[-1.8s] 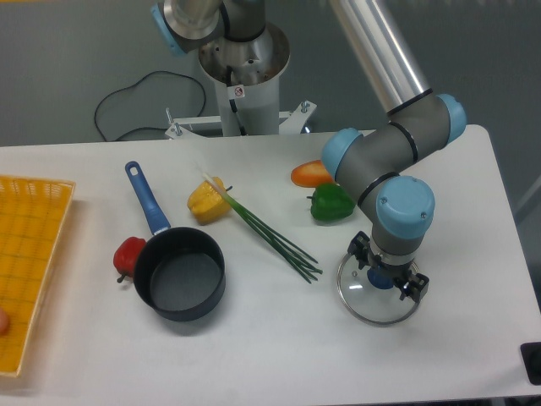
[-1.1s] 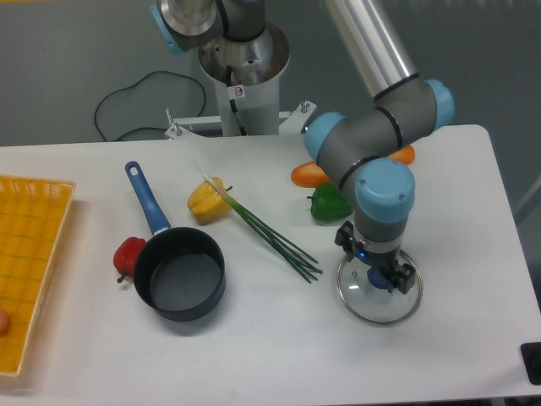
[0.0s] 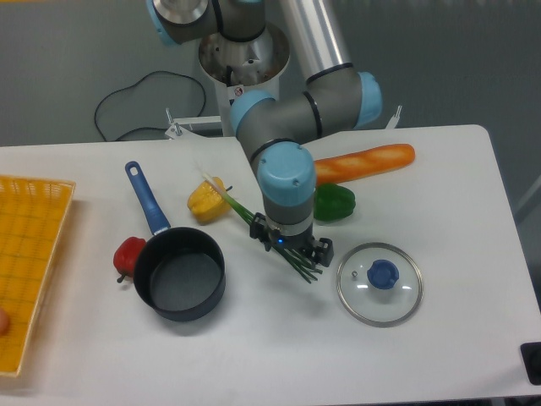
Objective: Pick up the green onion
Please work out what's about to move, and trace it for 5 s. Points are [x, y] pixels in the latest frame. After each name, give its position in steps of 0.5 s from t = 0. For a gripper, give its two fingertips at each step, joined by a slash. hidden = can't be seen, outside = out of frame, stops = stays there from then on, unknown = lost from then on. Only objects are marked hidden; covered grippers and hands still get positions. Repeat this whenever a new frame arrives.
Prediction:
green onion: [267, 232] [267, 232] [267, 232] [267, 232] [267, 232] [267, 232] [267, 232] [267, 232] [267, 232] [262, 236] [249, 246]
gripper: [313, 265]/[271, 248] [299, 240]/[255, 229] [290, 218]/[248, 208] [271, 216]/[228, 215] [272, 201]/[230, 204] [262, 205]/[221, 211] [258, 209]/[217, 214] [257, 209]/[216, 214] [260, 208]/[220, 213] [262, 210]/[223, 215] [254, 216]/[230, 219]

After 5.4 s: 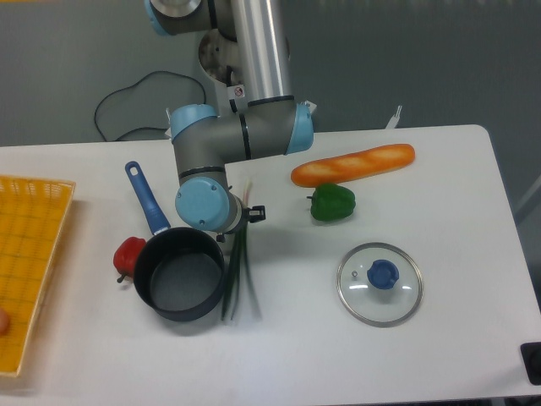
green onion: [239, 254] [241, 255] [241, 255] [241, 255] [241, 255] [241, 255] [241, 255] [243, 255] [248, 252] [253, 249] [252, 244]
gripper: [247, 218]/[236, 219] [248, 217]/[236, 218] [267, 219]/[226, 222] [267, 225]/[227, 228] [264, 222]/[227, 224] [261, 223]/[231, 225] [248, 227]/[243, 227] [247, 226]/[247, 226] [251, 227]/[251, 227] [263, 213]/[263, 213] [274, 205]/[274, 205]

